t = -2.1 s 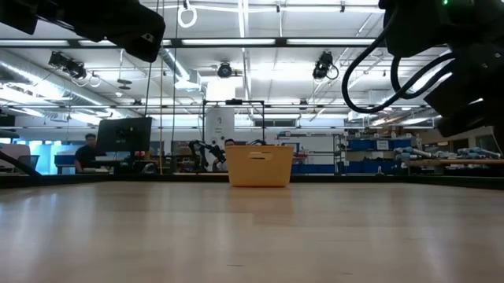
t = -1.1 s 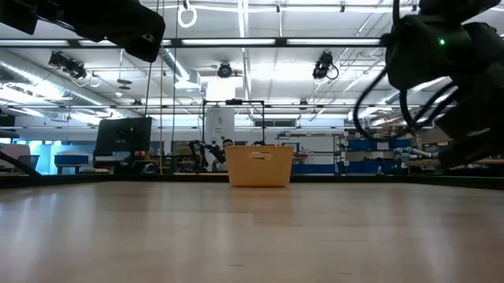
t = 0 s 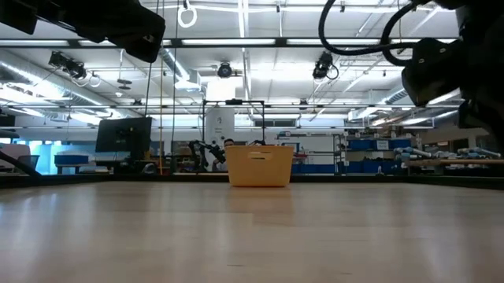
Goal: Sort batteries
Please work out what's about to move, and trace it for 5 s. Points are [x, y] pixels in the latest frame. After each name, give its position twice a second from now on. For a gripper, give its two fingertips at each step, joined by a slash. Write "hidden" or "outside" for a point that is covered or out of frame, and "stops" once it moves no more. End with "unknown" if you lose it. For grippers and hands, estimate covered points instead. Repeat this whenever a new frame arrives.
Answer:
dark cylindrical battery: hidden hidden hidden hidden [389, 153] [257, 13] [250, 1] hidden hidden hidden hidden
robot's left gripper: [161, 22]/[161, 22] [161, 22]/[161, 22] [161, 22]/[161, 21] [168, 24]/[167, 23] [179, 23]/[179, 23] [194, 34]/[192, 28] [236, 9]/outside [252, 11]/outside outside outside [248, 14]/[248, 11]
robot's right gripper: outside outside outside outside [367, 164]/[367, 165] [255, 10]/[256, 12] outside outside outside outside outside

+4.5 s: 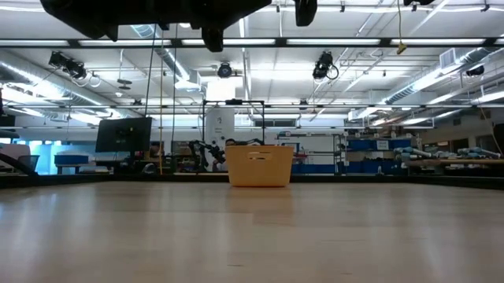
robot's left gripper: outside [248, 14]/[248, 11] [103, 53]/[98, 49] outside outside outside outside [72, 16]/[72, 16] [105, 29]/[105, 29] [181, 29]/[181, 29] [201, 44]/[200, 43]
robot's right gripper: outside outside [293, 21]/[294, 23] [297, 36]/[297, 36] [300, 37]/[299, 39] [357, 66]/[356, 67] outside outside outside [494, 103]/[493, 104] [344, 75]/[344, 75]

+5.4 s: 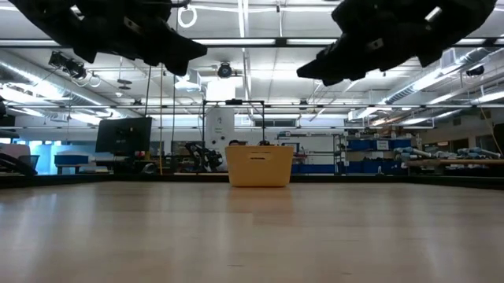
robot's left gripper: [206, 49]/[206, 48] [202, 59]/[202, 59] [179, 57]/[178, 57] [162, 62]/[162, 62] [140, 62]/[140, 62] [133, 82]/[133, 82] [137, 85]/[137, 85] [139, 79]/[139, 79] [139, 81]/[139, 81] [139, 76]/[139, 76] [139, 76]/[139, 76]
robot's right gripper: [300, 70]/[300, 70] [323, 72]/[323, 72] [360, 74]/[360, 74] [368, 74]/[368, 74] [389, 63]/[388, 63] [399, 74]/[399, 74] [399, 78]/[399, 78] [384, 86]/[384, 86] stops

